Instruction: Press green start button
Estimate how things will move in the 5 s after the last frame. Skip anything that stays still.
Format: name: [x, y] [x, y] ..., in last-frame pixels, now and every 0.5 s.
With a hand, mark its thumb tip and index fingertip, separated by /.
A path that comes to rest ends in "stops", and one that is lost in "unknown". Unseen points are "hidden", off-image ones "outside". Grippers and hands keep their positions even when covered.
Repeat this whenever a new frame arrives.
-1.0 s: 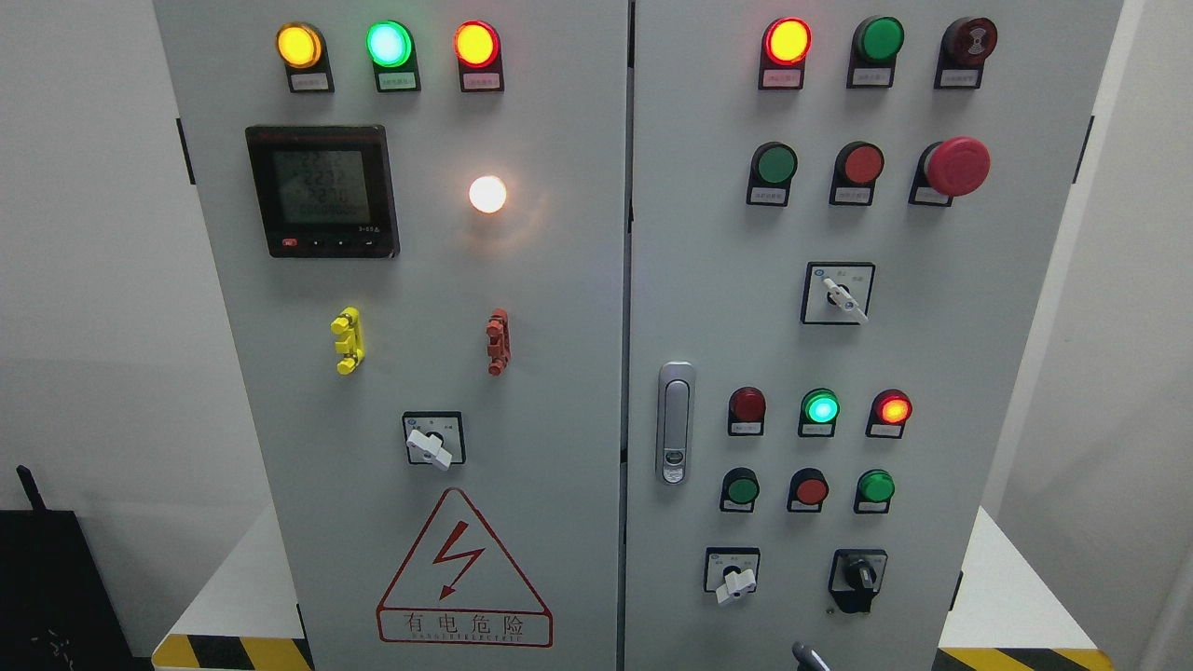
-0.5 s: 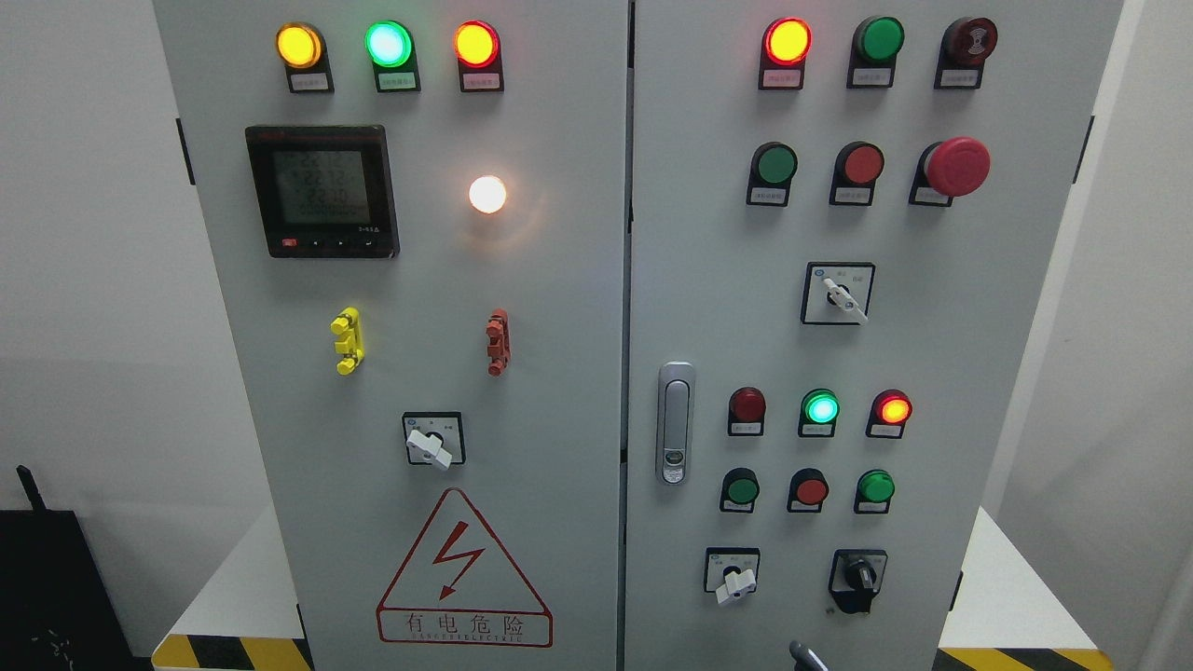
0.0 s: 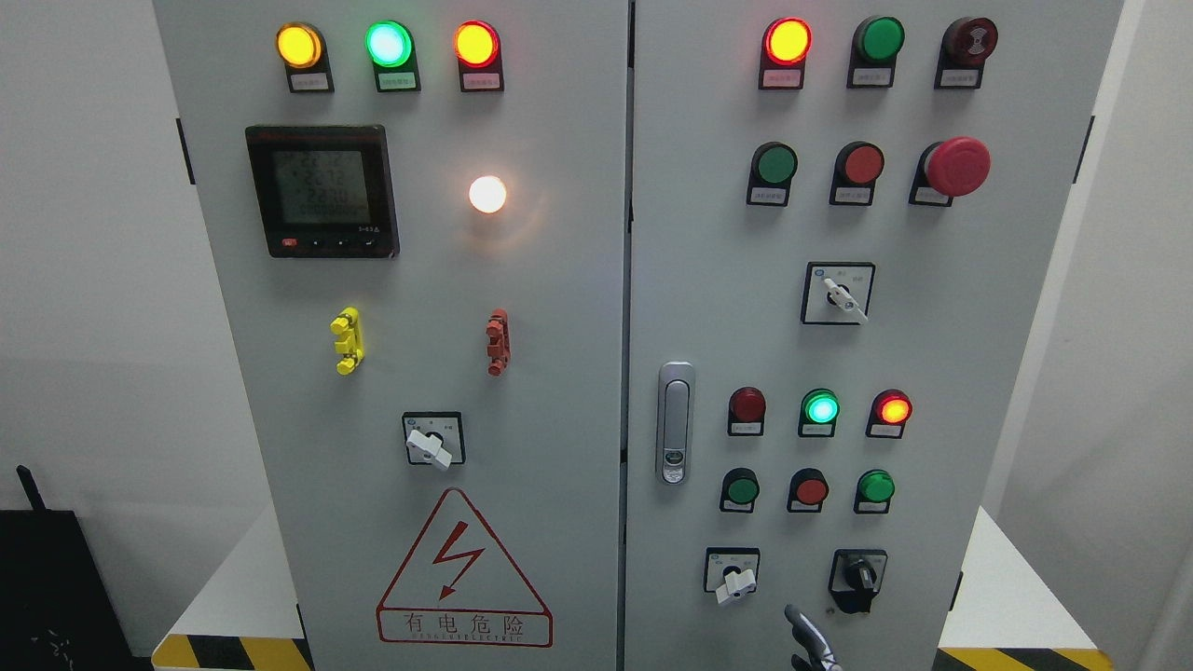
robot hand: [764, 669]/[788, 609] [762, 657]/[790, 574] [760, 643]/[791, 538] [755, 628]/[789, 508] [739, 611]/[775, 501] [724, 596]/[762, 495] [716, 596]/[751, 493] [708, 596]/[740, 490] [708, 595]/[739, 489] [711, 596]/[743, 492] [733, 611]/[769, 511]

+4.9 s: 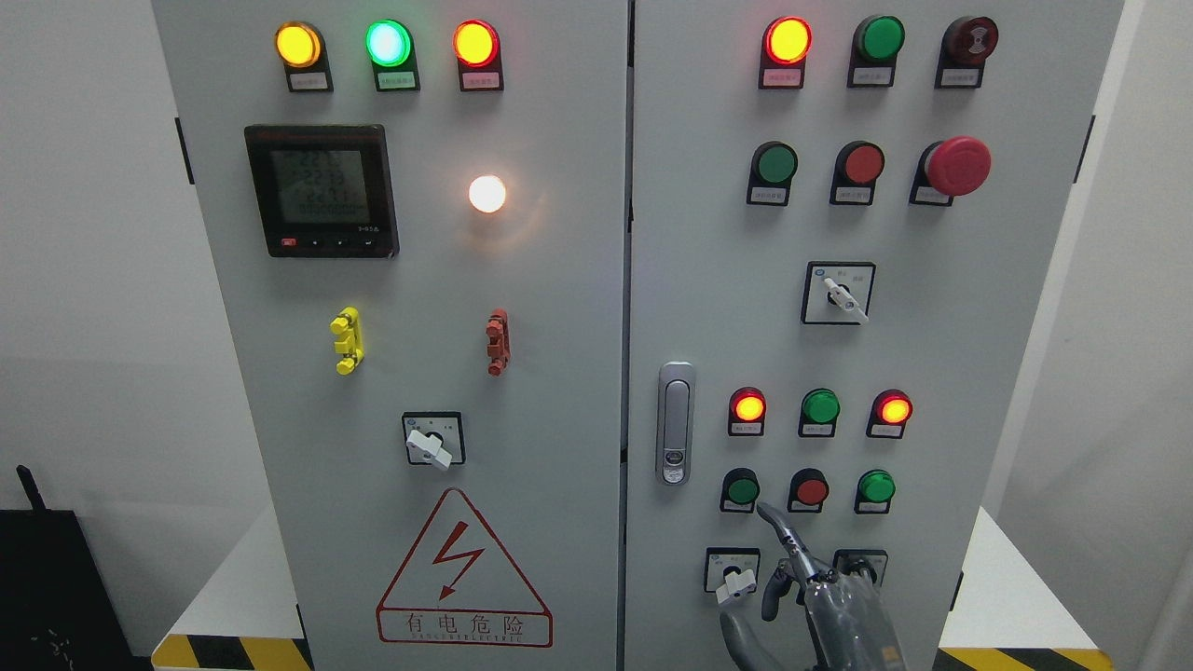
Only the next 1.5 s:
robot hand: [723, 604]/[761, 505] [771, 638]/[804, 535] [777, 648]/[826, 566] [790, 616]/[825, 593]

